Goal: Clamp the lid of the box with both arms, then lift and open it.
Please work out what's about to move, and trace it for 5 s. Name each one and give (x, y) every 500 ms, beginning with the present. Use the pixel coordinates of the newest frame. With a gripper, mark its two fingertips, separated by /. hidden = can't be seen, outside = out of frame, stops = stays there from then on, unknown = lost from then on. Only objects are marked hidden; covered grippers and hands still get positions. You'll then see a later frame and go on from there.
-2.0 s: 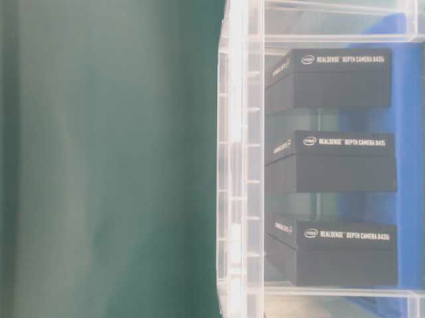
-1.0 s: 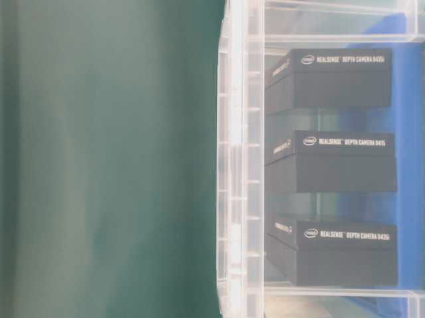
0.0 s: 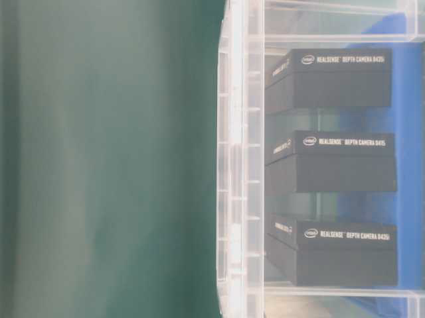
clear plastic lid: (232, 167) (232, 167) (232, 167) (232, 167) (232, 167) (232, 166) (232, 165) (232, 164) (227, 164) (212, 166) (196, 165)
black gripper: outside outside outside outside outside outside outside (266, 2)/(262, 5) (262, 4)/(258, 7) (248, 6)/(244, 9) (232, 3)/(229, 6)

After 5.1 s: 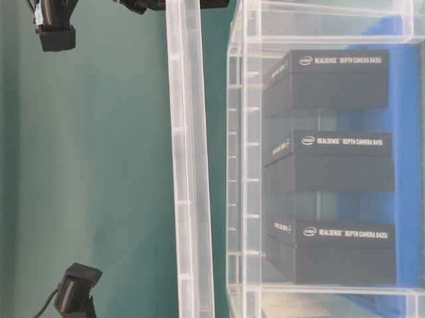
clear plastic lid: (193, 165) (184, 166) (182, 170) (181, 175) (194, 173) (215, 170) (251, 170) (290, 171) (328, 172) (342, 171) (349, 169)

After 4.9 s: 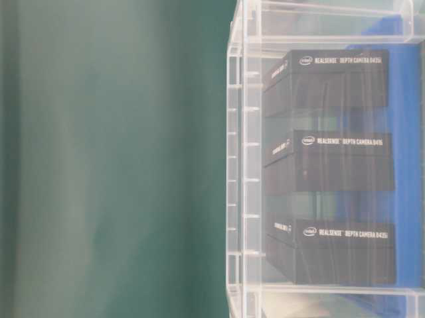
black gripper: outside outside outside (15, 36)/(26, 30) (42, 32)/(52, 27) (75, 27)/(83, 23) (104, 22)/(110, 21) stops

